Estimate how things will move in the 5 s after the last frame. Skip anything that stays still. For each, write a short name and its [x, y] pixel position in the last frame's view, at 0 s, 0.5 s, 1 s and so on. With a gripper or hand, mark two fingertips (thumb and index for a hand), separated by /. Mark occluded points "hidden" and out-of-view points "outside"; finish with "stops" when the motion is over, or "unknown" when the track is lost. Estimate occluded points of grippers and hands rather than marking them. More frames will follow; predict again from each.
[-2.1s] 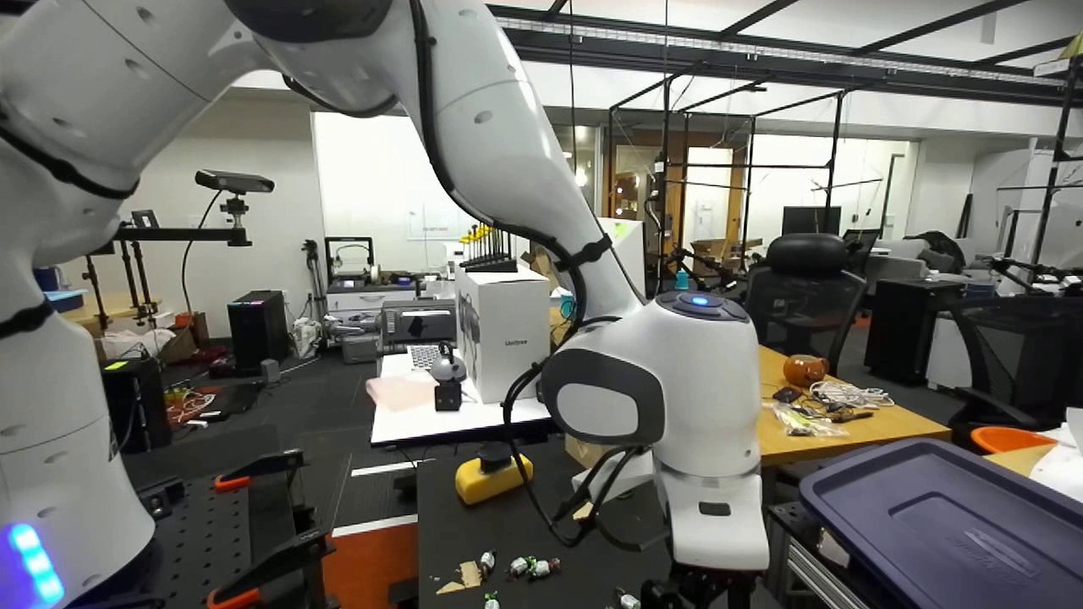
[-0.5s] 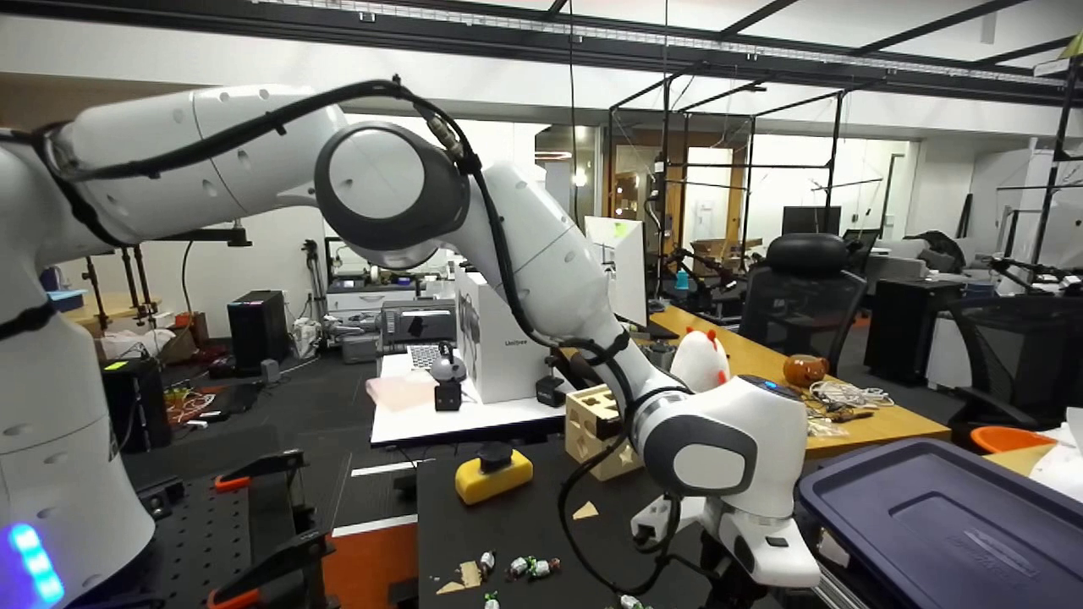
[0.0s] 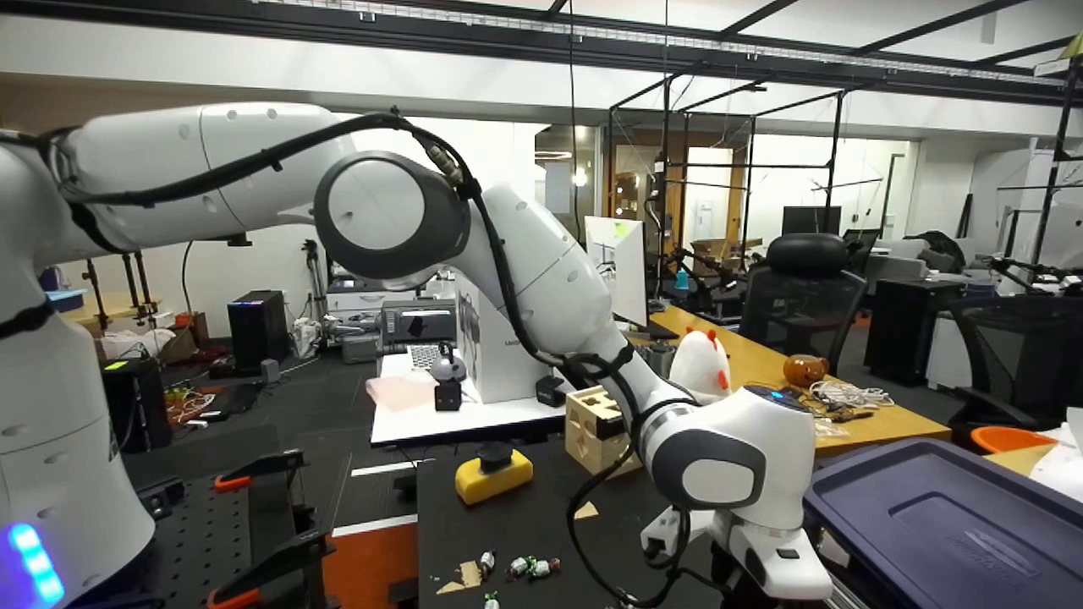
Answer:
hand on the left: outside outside outside outside outside outside outside outside [124, 416]/[140, 430] [144, 396]/[166, 408] [147, 386]/[170, 394]
gripper: outside outside outside outside outside outside [579, 594]/[600, 557] [608, 604]/[612, 559] outside/[606, 560] outside/[606, 559] [658, 592]/[650, 542]

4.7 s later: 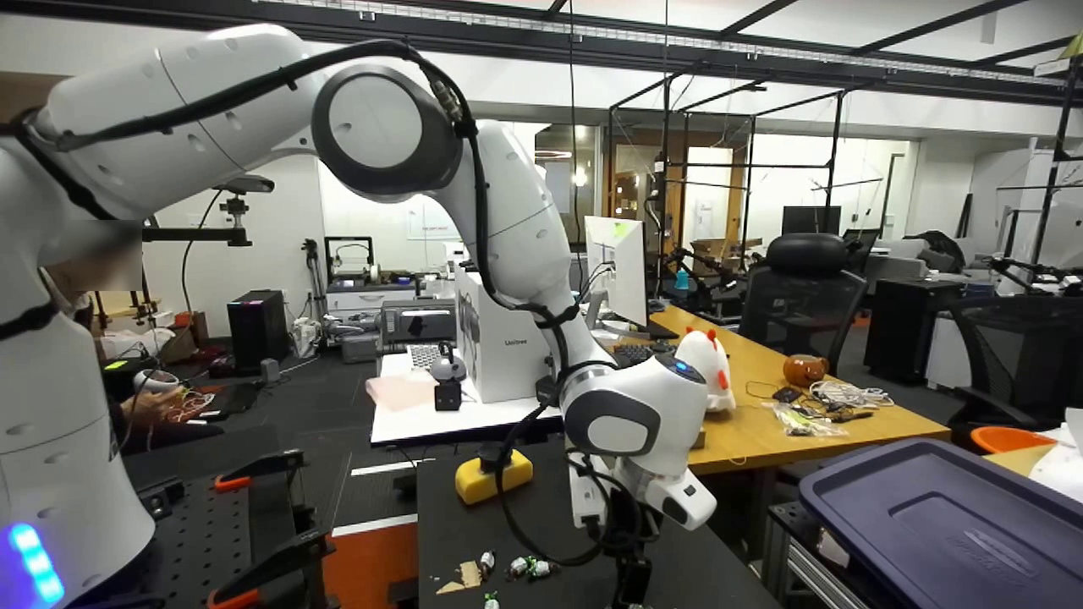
hand on the left: [154, 387]/[178, 398] [143, 386]/[167, 392] [132, 384]/[156, 387] [129, 398]/[146, 408] [130, 409]/[151, 416] [139, 415]/[168, 418] [137, 415]/[167, 421] [127, 403]/[147, 413] [107, 364]/[120, 376] outside outside
gripper: outside/[611, 558] [670, 580]/[664, 531] [653, 577]/[656, 528] outside/[661, 563] outside/[665, 569] outside/[656, 581] outside/[654, 593] outside/[664, 607] outside outside outside

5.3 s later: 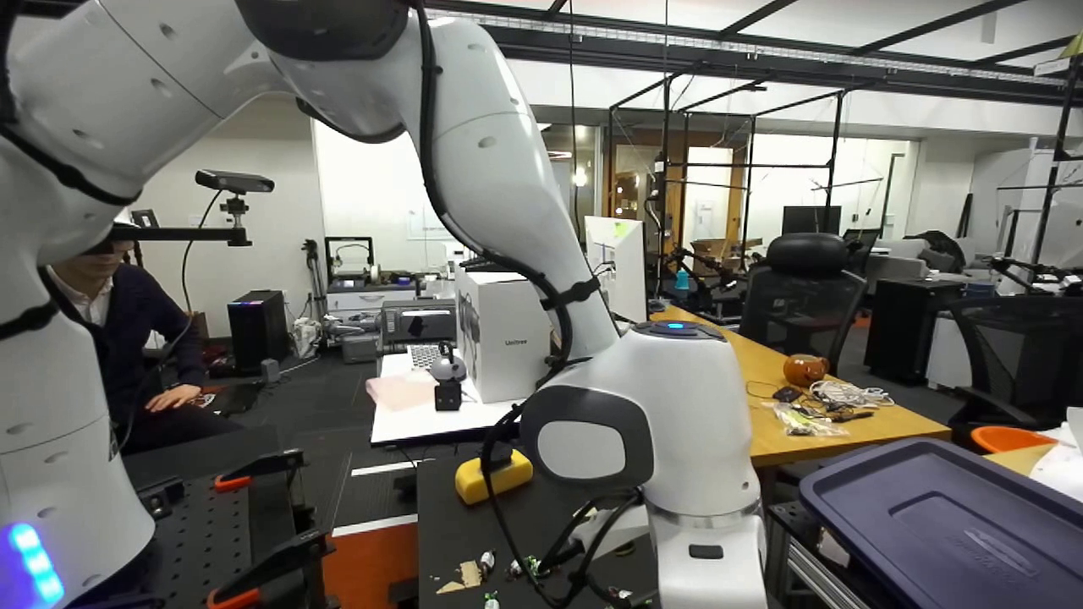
hand on the left: outside outside outside [110, 365]/[131, 375] [117, 377]/[139, 386] [117, 390]/[138, 400] [121, 402]/[145, 413] [123, 412]/[146, 425] [121, 417]/[137, 432] stops
gripper: outside outside outside outside outside/[700, 565] [624, 601]/[660, 556] outside/[624, 571] outside/[614, 583] outside/[613, 598] outside/[621, 607] outside

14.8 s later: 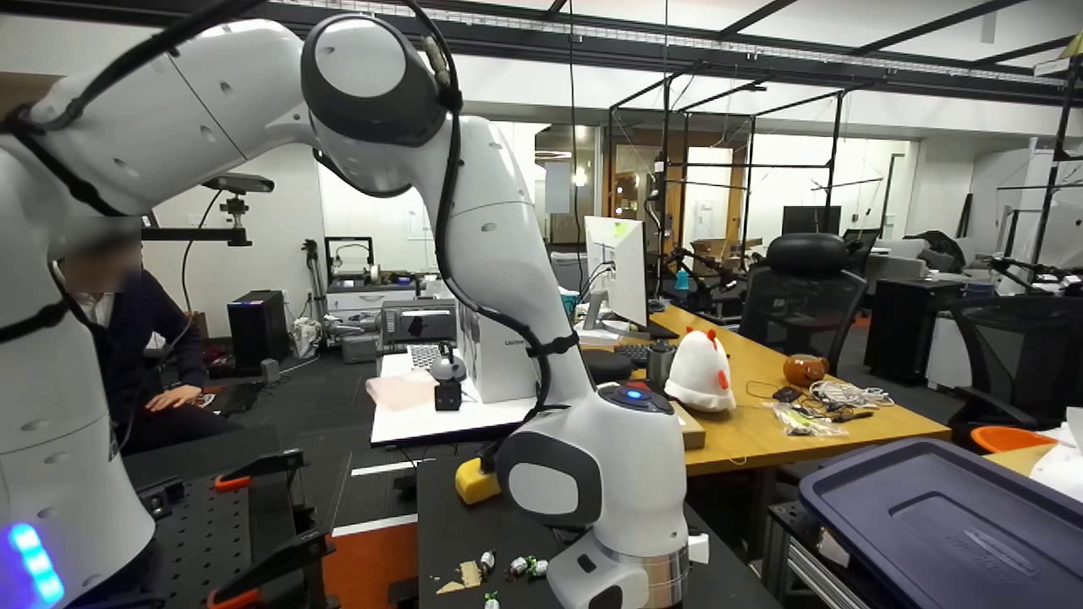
hand on the left: outside outside outside outside outside outside outside [110, 359]/[132, 363] [132, 382]/[159, 386] [154, 397]/[179, 400] [150, 407]/[181, 407]
hand on the right: [146, 406]/[154, 411] [146, 406]/[154, 411] [146, 406]/[154, 411] [146, 406]/[154, 411] [145, 406]/[154, 411] [144, 406]/[154, 411] [144, 406]/[154, 411] [146, 406]/[154, 411] [146, 406]/[154, 411] [151, 401]/[165, 407] [159, 396]/[175, 403]
gripper: outside outside outside outside outside outside outside [635, 561]/[689, 519] [601, 559]/[636, 512] [626, 585]/[642, 535] [650, 594]/[657, 545]

